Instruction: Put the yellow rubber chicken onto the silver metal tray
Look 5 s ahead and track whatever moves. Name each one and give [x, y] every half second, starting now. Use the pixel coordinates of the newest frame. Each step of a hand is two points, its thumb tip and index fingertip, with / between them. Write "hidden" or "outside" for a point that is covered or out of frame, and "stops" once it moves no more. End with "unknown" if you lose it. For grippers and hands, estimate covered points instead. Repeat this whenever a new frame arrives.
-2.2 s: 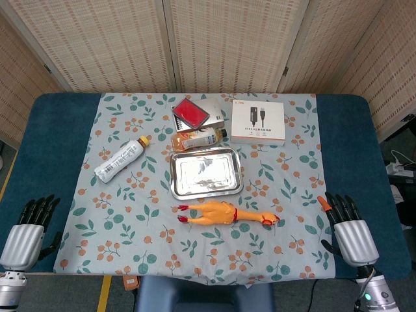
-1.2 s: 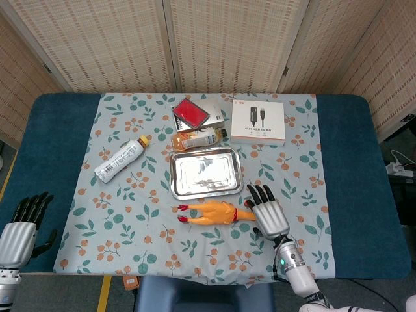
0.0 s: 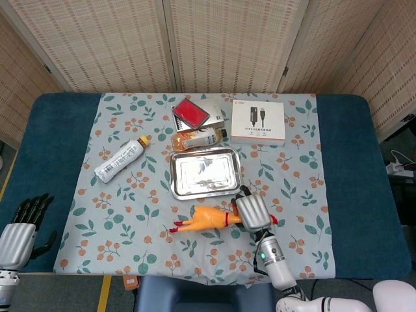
yellow rubber chicken: [220, 219] [198, 214] [176, 215] [164, 217] [157, 218] [157, 221] [161, 223] [163, 222] [166, 224] [166, 221] [166, 219]
left robot hand: [55, 231]/[54, 196] [76, 235]/[73, 198] [118, 242]/[125, 203] [132, 235]/[140, 198] [139, 232]/[147, 195] [142, 232]/[150, 200] [145, 235]/[153, 212] [149, 235]/[158, 208] [155, 238]/[163, 202] [153, 235]/[162, 206] [152, 231]/[160, 209]
right robot hand: [237, 224]/[233, 204] [215, 222]/[217, 211] [192, 222]/[194, 212] [180, 223]/[182, 214] [172, 225]/[175, 216] [172, 226]/[175, 217] [176, 226]/[178, 217] [179, 225]/[181, 216] stops

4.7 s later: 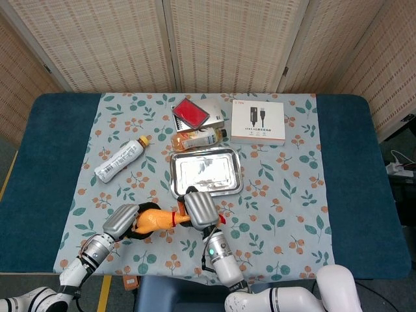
yellow rubber chicken: [166, 220] [166, 219] [169, 222] [176, 216] [191, 198] [200, 182] [200, 177] [204, 179] [208, 178] [211, 175] [211, 182]
left robot hand: [152, 232]/[161, 209] [152, 231]/[159, 209] [159, 236]/[166, 201] [151, 235]/[160, 197] [130, 220]/[136, 182] [120, 210]/[124, 173] [119, 205]/[123, 169] [120, 204]/[123, 168] [120, 203]/[122, 167] [120, 202]/[122, 166] [103, 201]/[104, 166]
right robot hand: [181, 224]/[183, 214] [181, 224]/[183, 215] [184, 223]/[186, 214] [191, 218]/[193, 209] [205, 202]/[209, 194] [213, 190]/[217, 179] [211, 185]/[215, 172] [216, 186]/[218, 166] [218, 188]/[215, 152] [217, 186]/[213, 144] [233, 198]/[223, 155]

